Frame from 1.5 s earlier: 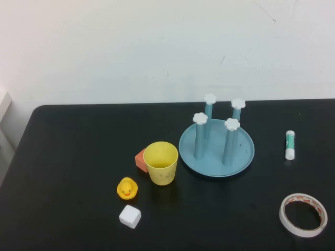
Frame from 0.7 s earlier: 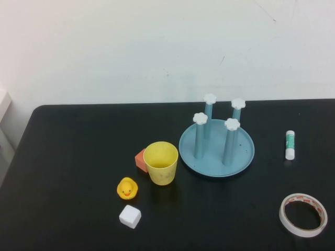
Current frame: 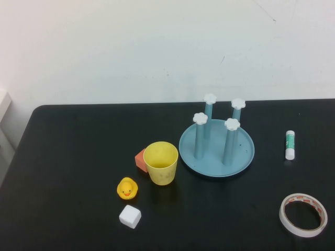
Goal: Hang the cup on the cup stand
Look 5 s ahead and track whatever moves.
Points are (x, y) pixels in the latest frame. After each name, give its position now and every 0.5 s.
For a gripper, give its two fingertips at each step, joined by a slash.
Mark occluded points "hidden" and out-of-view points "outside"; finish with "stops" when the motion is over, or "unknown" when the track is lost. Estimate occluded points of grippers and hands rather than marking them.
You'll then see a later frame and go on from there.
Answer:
robot's right gripper: outside outside outside outside outside outside outside outside (332, 218)/(332, 218) (218, 177)/(220, 174) (150, 164)/(163, 152)

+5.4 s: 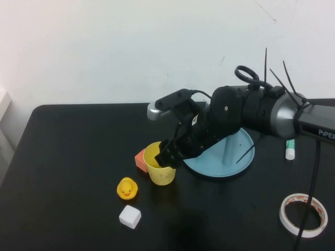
yellow plastic cup: (161, 163) (158, 157) (156, 154) (155, 154) (155, 154) (154, 157) (146, 126) (122, 99) (92, 87) (51, 123) (9, 160)
blue four-peg cup stand: (217, 143) (217, 143) (217, 143) (217, 143) (217, 143) (218, 144) (220, 153) (217, 168) (214, 180) stops
orange cube: (144, 160) (142, 157) (140, 155) (139, 154) (139, 154) (137, 156) stops
robot's right gripper: (162, 162)/(178, 152) (163, 166)/(180, 160) (163, 160)/(169, 158) (154, 141)/(173, 138) (159, 152)/(179, 153) (163, 157)/(173, 158) (163, 135)/(163, 135) (130, 52)/(131, 51) (107, 68)/(108, 67) outside outside

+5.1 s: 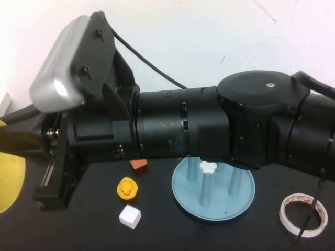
yellow plastic cup: (1, 167) (2, 179) (17, 166) (76, 152) (134, 138) (192, 124) (196, 147) (191, 150) stops
robot's left gripper: outside outside outside (84, 37)/(111, 56) (189, 61)/(209, 83) (203, 83)/(219, 102) (200, 91)/(219, 110) (170, 22)/(182, 31) outside (75, 137)/(75, 137) (69, 224)/(69, 224)
robot's right gripper: outside outside/(10, 128) (147, 197)/(150, 174) (327, 202)/(328, 201) outside outside outside outside outside outside outside

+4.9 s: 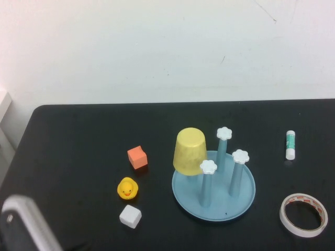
robot's left gripper: (81, 218)/(81, 218) outside outside outside outside stops

